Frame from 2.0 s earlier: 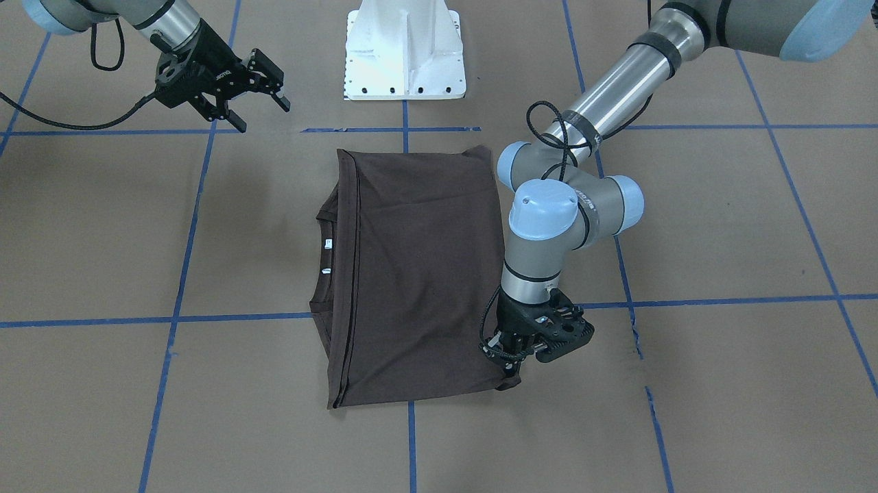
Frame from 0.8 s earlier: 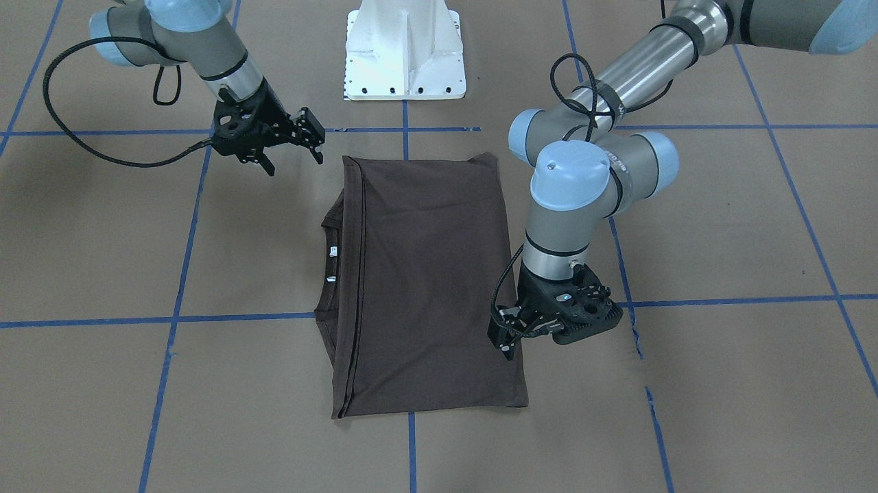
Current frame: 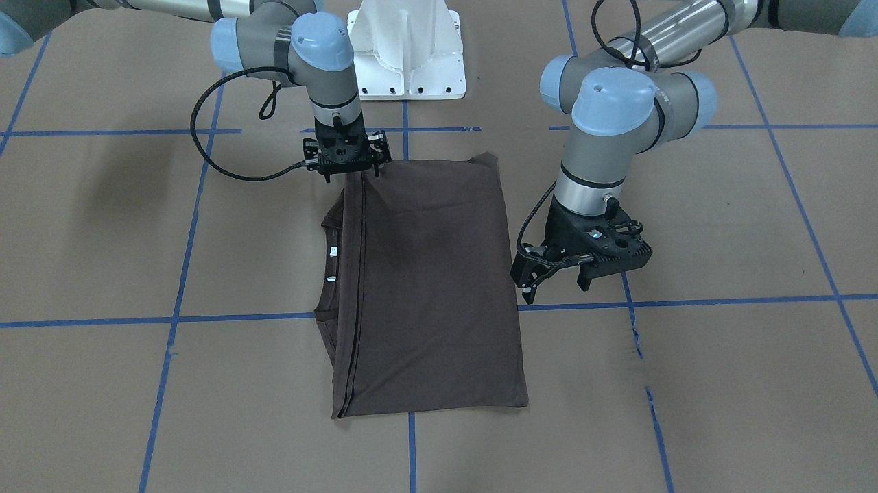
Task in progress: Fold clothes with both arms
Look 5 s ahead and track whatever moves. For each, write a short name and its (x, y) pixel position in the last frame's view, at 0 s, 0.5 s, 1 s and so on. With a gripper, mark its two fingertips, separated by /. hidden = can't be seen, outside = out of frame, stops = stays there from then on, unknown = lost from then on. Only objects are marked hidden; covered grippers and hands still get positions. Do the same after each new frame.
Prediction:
robot's left gripper: (579, 290)/(528, 301) (578, 289)/(528, 300) (578, 289)/(527, 300) (575, 288)/(525, 299) (574, 287)/(524, 298) (567, 279)/(518, 290) (524, 189)/(485, 199) (498, 155)/(463, 168) (500, 161)/(468, 174) (498, 165)/(474, 176) (485, 170)/(484, 170)
robot's right gripper: (376, 178)/(331, 183) (370, 176)/(326, 179) (361, 177)/(317, 180) (348, 182)/(303, 183) (318, 190)/(272, 192) (322, 189)/(273, 194) (343, 173)/(292, 182) (346, 166)/(295, 176) stops

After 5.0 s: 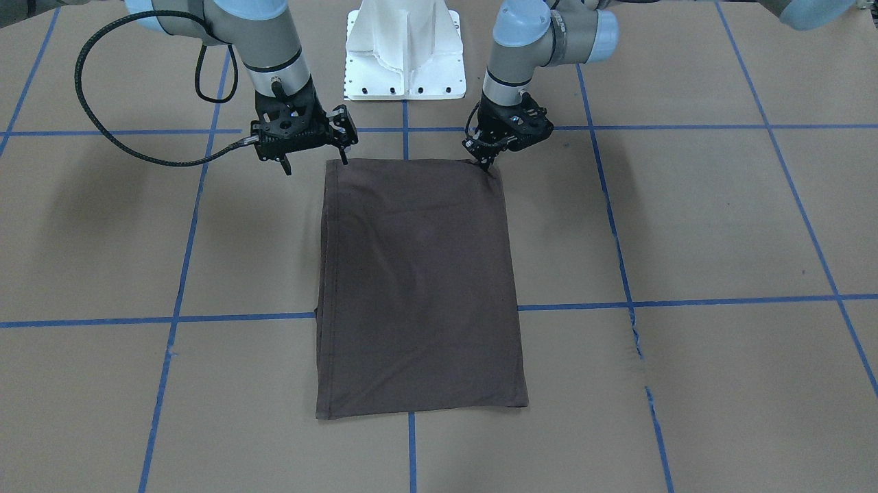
robot's right gripper: (344, 165)/(293, 175) (354, 162)/(304, 161) (372, 173)/(331, 161) (369, 180)/(331, 165) (362, 184)/(325, 168) (361, 185)/(325, 170) (357, 185)/(333, 175) (357, 184)/(345, 180) (359, 186)/(357, 185) (363, 182)/(361, 181) (358, 172)/(354, 170)

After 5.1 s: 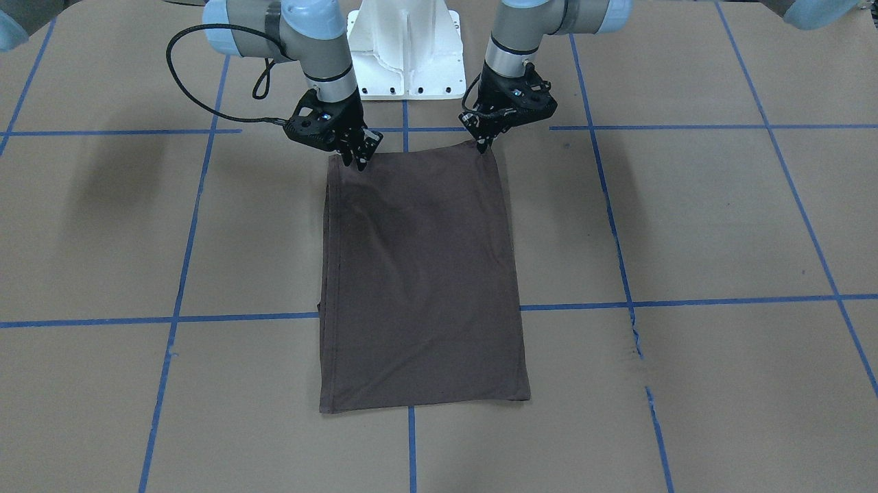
robot's right gripper: (361, 171)/(353, 168) (379, 170)/(342, 157) (380, 179)/(346, 160) (379, 176)/(347, 155) (377, 175)/(345, 154) (374, 175)/(350, 160) (373, 177)/(351, 163) (370, 178)/(356, 168) (371, 177)/(361, 170) (369, 174)/(367, 174) (366, 168)/(365, 167)

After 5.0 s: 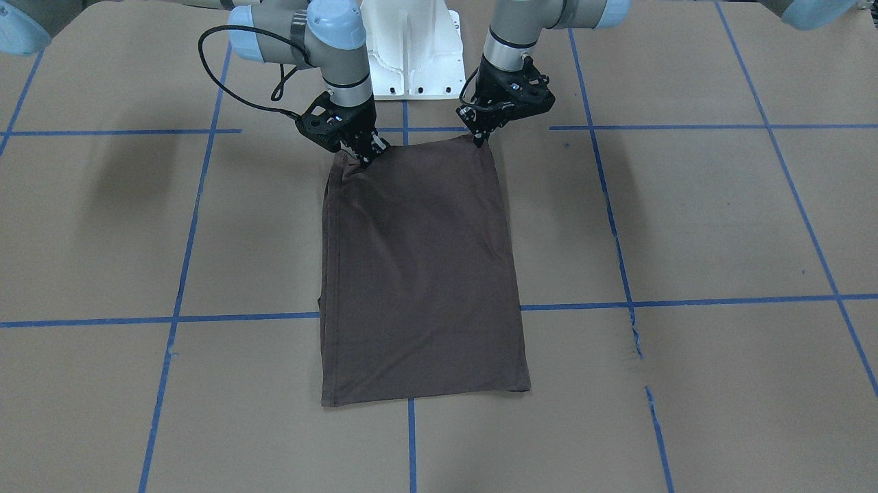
dark brown T-shirt: (421, 271) (425, 242) (426, 240) (428, 245) (431, 269) stops
robot's left gripper: (480, 147)/(478, 148) (464, 107)/(462, 107) (465, 103)/(464, 104) (489, 140)/(487, 141) (503, 209)/(501, 210) (553, 302)/(530, 312) (598, 326)/(553, 343) (663, 300)/(611, 306) outside/(817, 241) outside outside
robot's right gripper: (366, 168)/(365, 168) (363, 135)/(362, 134) (356, 151)/(355, 150) (363, 189)/(362, 189) (372, 235)/(370, 234) (379, 331)/(368, 325) (373, 365)/(328, 345) (296, 337)/(235, 327) (60, 286)/outside outside outside

